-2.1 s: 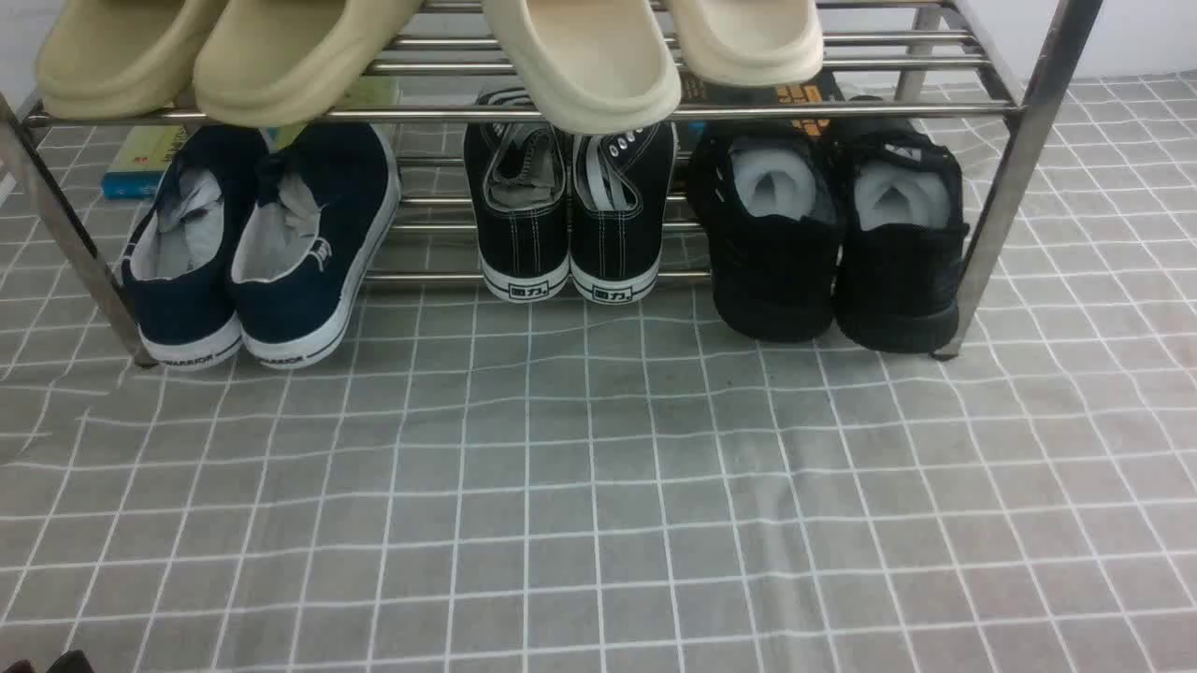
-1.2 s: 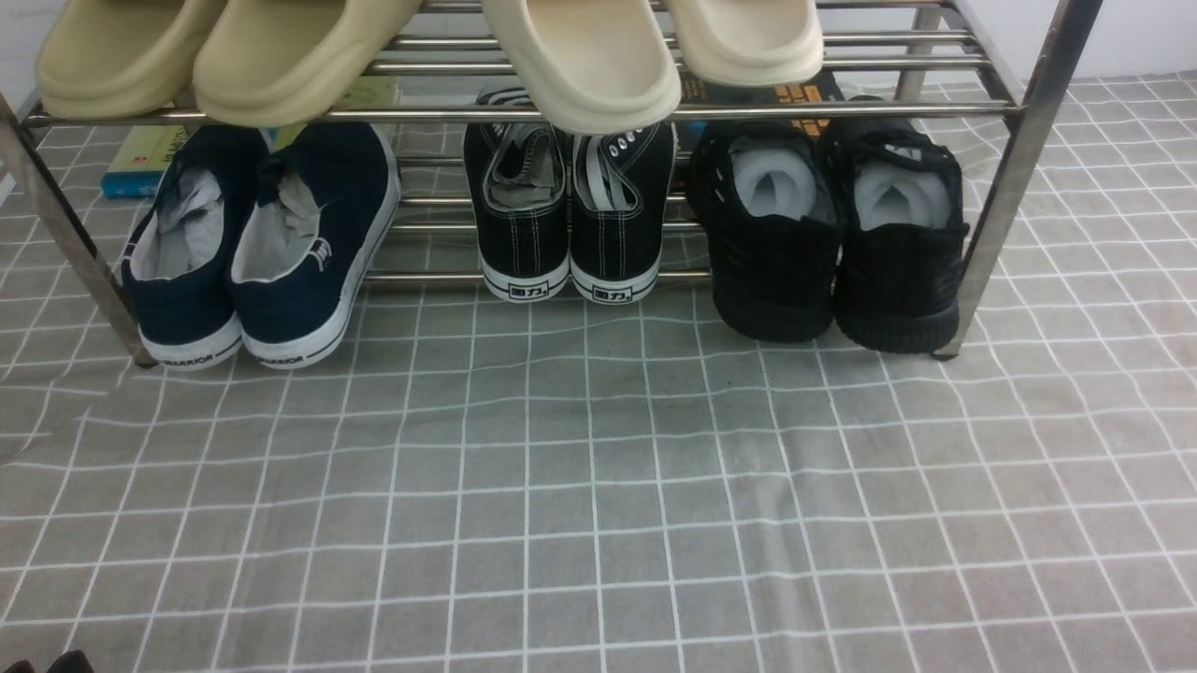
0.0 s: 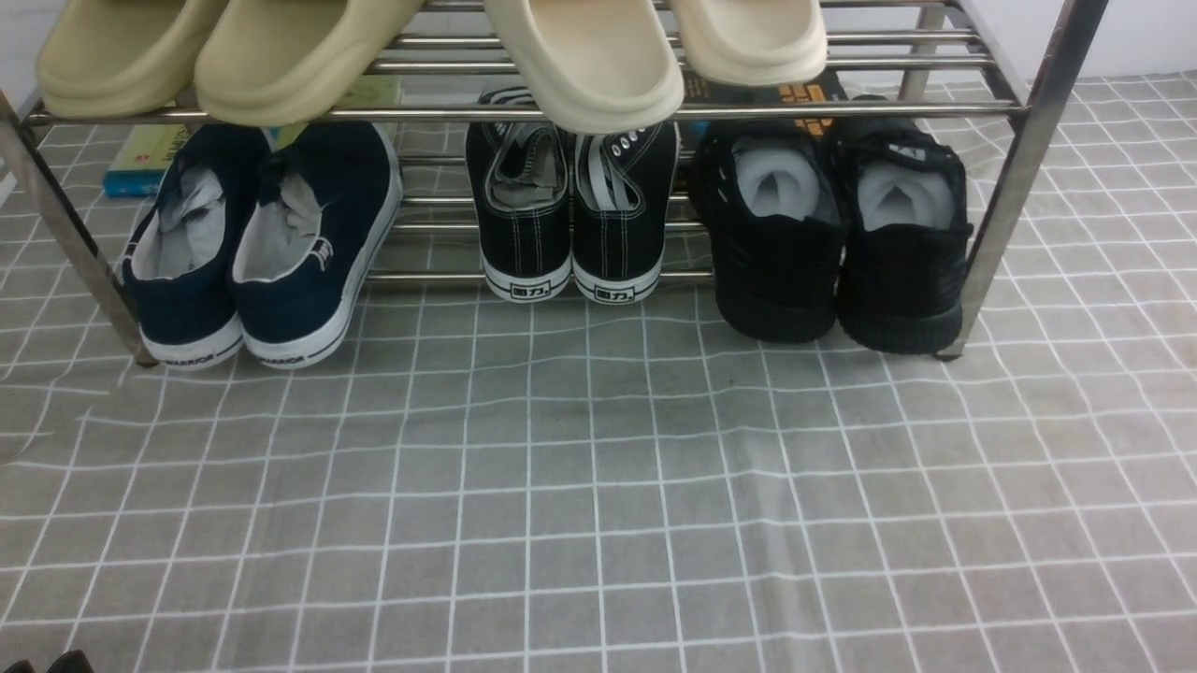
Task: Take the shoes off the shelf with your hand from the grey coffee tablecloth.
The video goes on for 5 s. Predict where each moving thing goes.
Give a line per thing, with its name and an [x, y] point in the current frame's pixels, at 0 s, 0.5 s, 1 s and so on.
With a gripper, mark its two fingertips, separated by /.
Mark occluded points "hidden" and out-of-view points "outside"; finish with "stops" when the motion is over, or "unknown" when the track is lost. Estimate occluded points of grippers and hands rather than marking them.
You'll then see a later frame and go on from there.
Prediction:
black knit sneaker: [765, 224] [765, 224] [765, 224] [765, 224] [765, 224] [772, 269] [794, 348] [820, 432] [803, 483] [774, 509] [774, 509]
robot's right gripper: outside outside [831, 361]/[875, 341] [746, 259]/[805, 204] [745, 288]/[782, 247] [775, 288]/[778, 285] [759, 411]/[762, 407] [804, 513]/[807, 508] [776, 431]/[779, 425] [753, 537]/[788, 482] [803, 277]/[862, 230]

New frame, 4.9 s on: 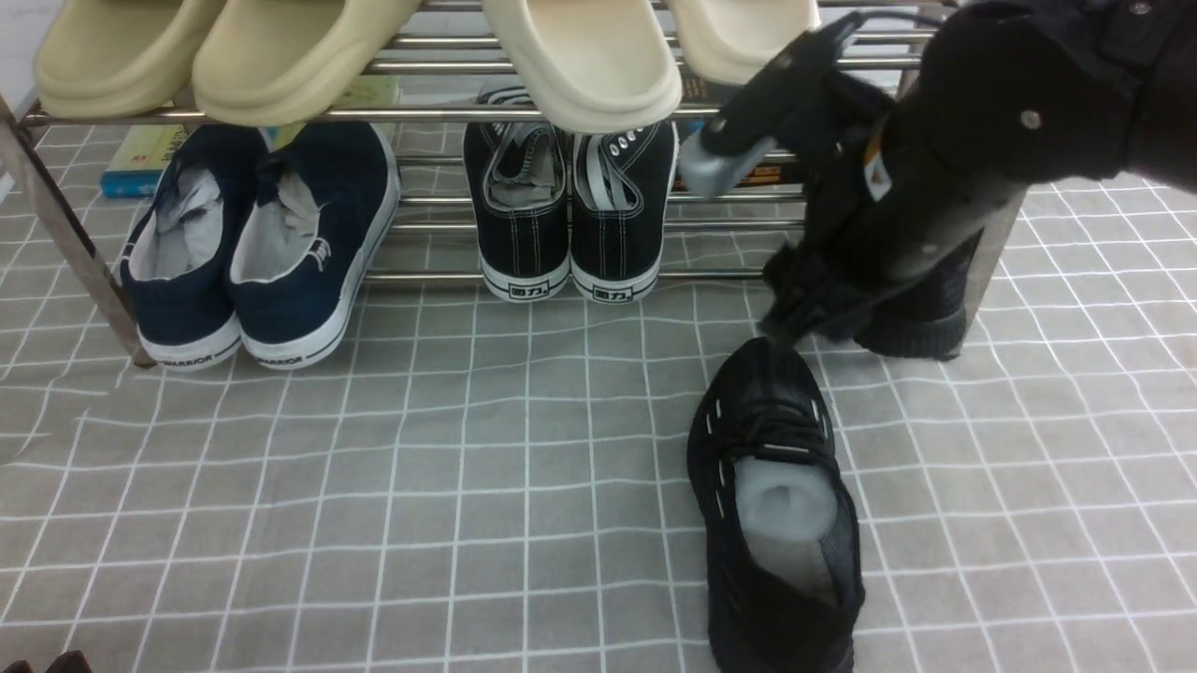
black knit sneaker: [901, 236] [901, 236] [908, 273] [928, 372] [946, 491] [949, 516] stops
robot's right gripper: [791, 314]/[847, 260] [854, 255]/[914, 216] [888, 297]/[894, 294] [913, 394]/[916, 393] [962, 558]/[965, 556] [933, 574]/[968, 550] [1072, 554]/[1082, 546] outside outside [1179, 523]/[1181, 522] [1177, 527]/[1181, 524]

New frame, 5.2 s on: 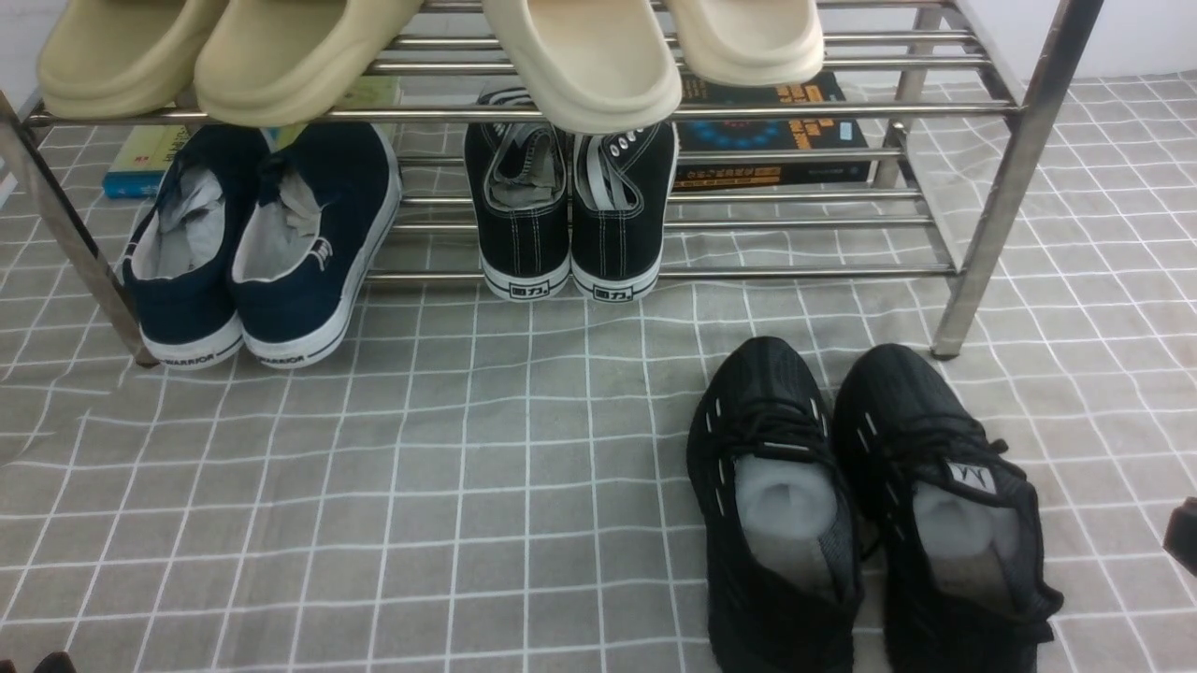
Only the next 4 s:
robot's right gripper: [1174, 536]/[1179, 532] [1168, 550]/[1177, 544] [1166, 553]/[1178, 544] [1176, 550]/[1190, 539] outside outside outside stops

